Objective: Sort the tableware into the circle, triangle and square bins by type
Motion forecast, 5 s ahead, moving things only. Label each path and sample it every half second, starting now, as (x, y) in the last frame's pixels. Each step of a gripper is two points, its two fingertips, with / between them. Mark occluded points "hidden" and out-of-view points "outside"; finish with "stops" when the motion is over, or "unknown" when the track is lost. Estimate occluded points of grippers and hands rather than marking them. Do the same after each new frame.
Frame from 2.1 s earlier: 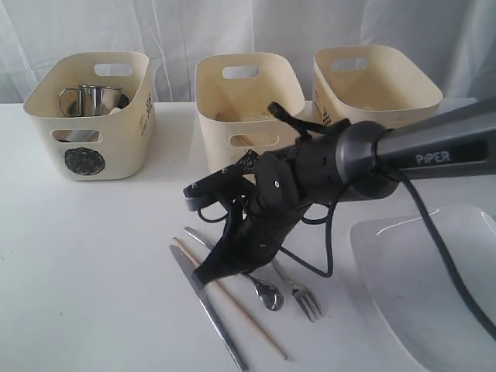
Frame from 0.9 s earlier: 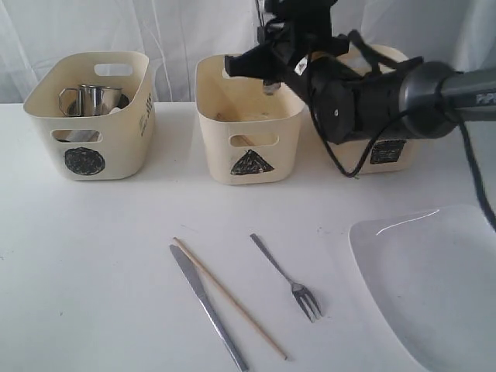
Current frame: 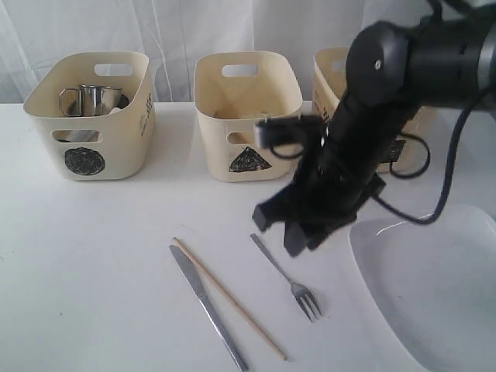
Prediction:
metal fork: (287, 278) (287, 278) (287, 278) (286, 275) (279, 257) (266, 215) (242, 169) (224, 123) (222, 88) (227, 60) (229, 40)
robot's right gripper: (285, 245)/(303, 239) (272, 276)/(291, 266) (279, 301)/(305, 280) (289, 301)/(303, 288) (278, 269)/(293, 258) (268, 232)/(283, 221) (241, 190)/(257, 180) (223, 142)/(240, 134) (212, 104)/(229, 95) (209, 75)/(227, 68) (223, 33)/(240, 27)

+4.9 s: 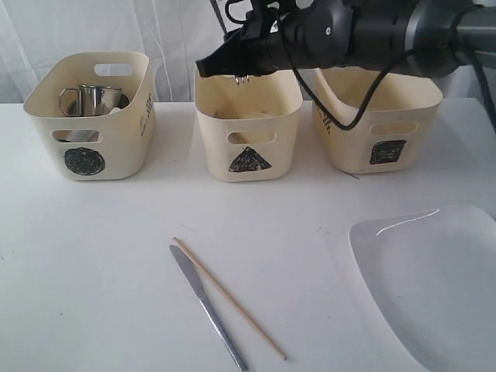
metal fork: (229, 37) (229, 50) hidden hidden hidden hidden hidden hidden hidden hidden hidden
wooden chopstick: (230, 298) (230, 298) (230, 298) (230, 298) (230, 298) (230, 298) (230, 298) (230, 298) (232, 296) (235, 292) (237, 289)
robot's right gripper: (223, 56)/(240, 49) (222, 69)/(242, 63) (231, 112)/(247, 105) (339, 229)/(340, 229) (245, 317)/(263, 308) (165, 327)/(192, 312) (198, 324)/(217, 307) (204, 320)/(213, 311) (217, 313)/(224, 303) (215, 316)/(227, 295) (214, 322)/(218, 313)

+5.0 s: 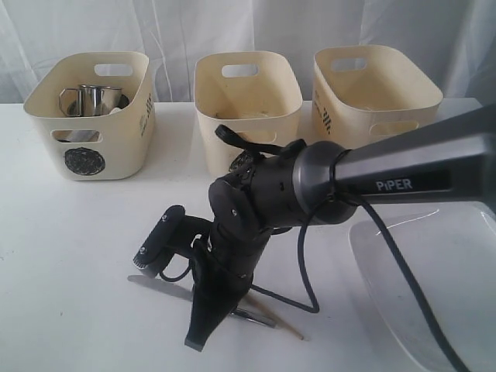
metal table knife: (201, 301) (191, 241) (180, 182) (189, 113) (245, 51) (248, 76) (238, 109) stops
robot's right gripper: (214, 322)/(218, 313) (211, 322)/(214, 312) (185, 291)/(190, 282) (196, 118)/(204, 114) (245, 46)/(253, 45) (242, 65)/(258, 64) (223, 74)/(241, 71) (194, 254)/(211, 241) (204, 280)/(217, 263) (198, 276)/(211, 260) (206, 289)/(217, 271)

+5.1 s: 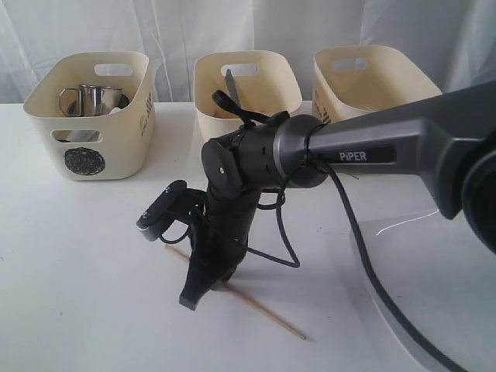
wooden chopstick: (236, 292) (205, 218) (174, 144) (227, 66) (246, 43) (255, 91) (253, 111) stops
white square plate: (449, 291) (449, 291) (449, 291) (449, 291) (449, 291) (449, 291) (449, 291) (449, 291) (449, 291) (448, 292) (435, 302)
robot's right gripper: (208, 289)/(216, 275) (198, 277)/(200, 273) (138, 153)/(142, 152) (229, 65)/(232, 66) (239, 11)/(242, 12) (233, 51)/(253, 55) (285, 59)/(288, 60) (472, 72)/(472, 72) (476, 210)/(494, 213) (460, 219)/(493, 213) (434, 235)/(449, 228)

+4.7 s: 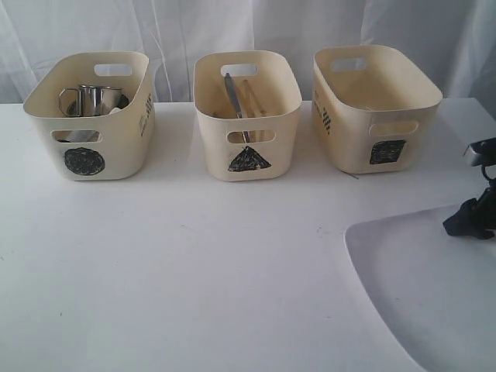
white square plate: (447, 292) (426, 309) (426, 309) (385, 317) (381, 319) (374, 316) (364, 326) (357, 334) (354, 335) (344, 329) (328, 311)
robot's right gripper: (446, 232)/(471, 221) (426, 238)/(437, 233) (415, 244)/(428, 231) (401, 250)/(406, 245) (413, 256)/(418, 251) (418, 267)/(422, 262) (417, 270)/(421, 267) (404, 272)/(408, 269) (396, 268)/(400, 266) (389, 265)/(392, 264) (380, 243)/(381, 243)

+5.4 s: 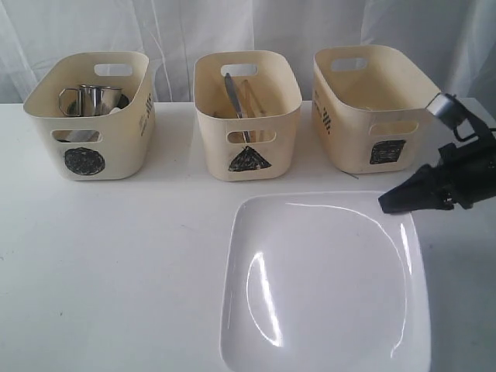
white square plate: (325, 287) (335, 196) (374, 72) (399, 35) (419, 22) (414, 30) (395, 60) (390, 84) stops
robot's right gripper: (381, 209)/(382, 210) (401, 117)/(403, 118) outside outside outside outside outside outside outside outside outside

